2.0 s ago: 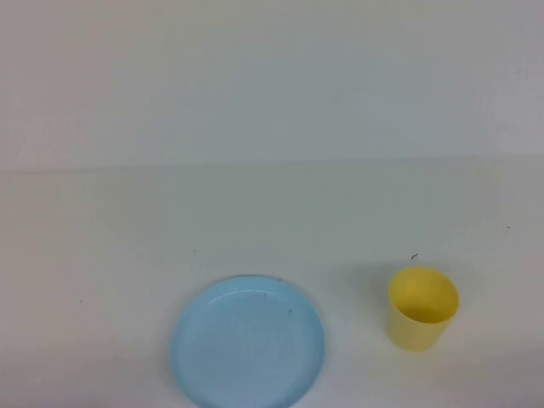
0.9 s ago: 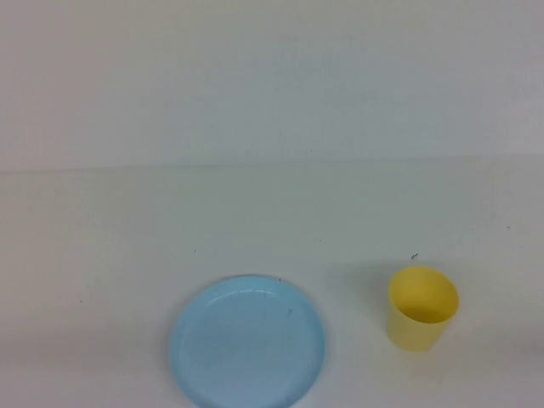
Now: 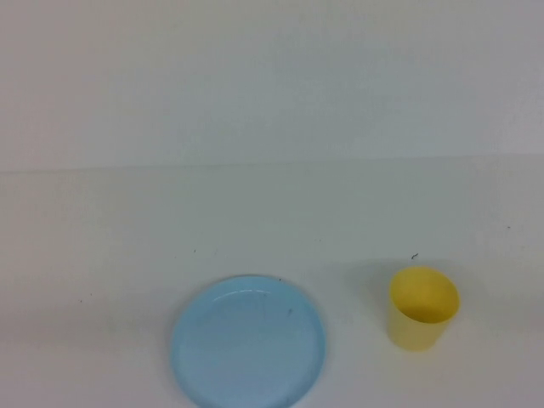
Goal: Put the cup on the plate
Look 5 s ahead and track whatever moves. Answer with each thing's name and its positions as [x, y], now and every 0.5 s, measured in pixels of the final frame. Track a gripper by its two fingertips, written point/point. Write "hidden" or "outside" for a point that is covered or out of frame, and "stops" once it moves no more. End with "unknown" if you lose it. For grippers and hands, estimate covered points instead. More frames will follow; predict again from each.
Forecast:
light blue plate: [247, 343] [247, 343] [247, 343] [247, 343] [247, 343] [247, 343] [247, 343] [240, 361] [264, 350] [289, 339] [303, 337]
robot's left gripper: outside outside [132, 305]/[170, 313] [151, 301]/[181, 311] [164, 308]/[189, 316] [166, 321]/[191, 329] [168, 332]/[192, 340] [180, 330]/[181, 330] [202, 296]/[202, 296] [235, 292]/[235, 292] [239, 290]/[254, 294]

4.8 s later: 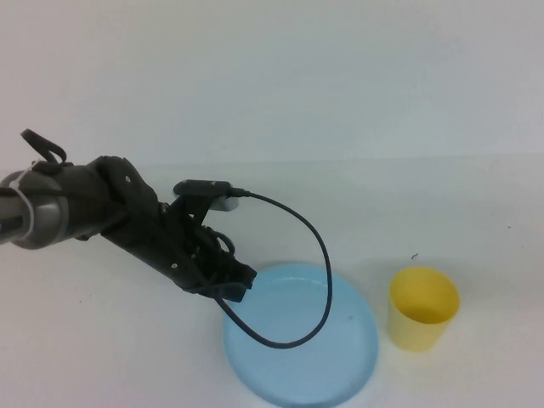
yellow cup: [422, 308] [422, 308] [422, 308] [422, 308] [422, 308] [397, 300] [354, 287] [311, 275] [310, 295] [309, 315] [309, 324]
robot's left gripper: [240, 295]/[241, 295] [231, 261]/[249, 266] [157, 77]/[157, 77] [3, 80]/[3, 80] outside [0, 207]/[0, 207] [13, 211]/[13, 211] stops
robot's right gripper: outside outside outside [483, 243]/[501, 229] [455, 268]/[482, 246] [432, 291]/[458, 271] [434, 278]/[436, 277] [329, 246]/[331, 244] [317, 303]/[318, 301] [314, 310]/[325, 298] [320, 226]/[337, 209]

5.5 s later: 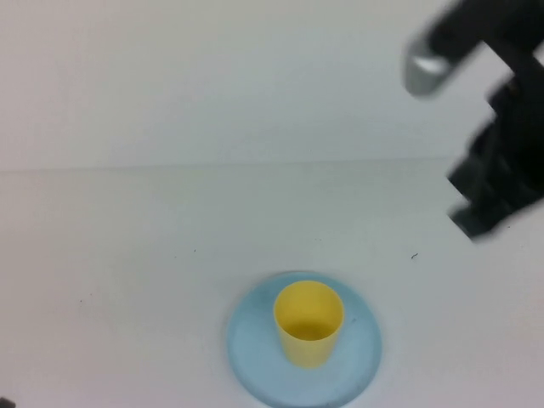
robot's right gripper: [458, 178]/[458, 178] outside outside outside outside outside outside outside outside outside outside

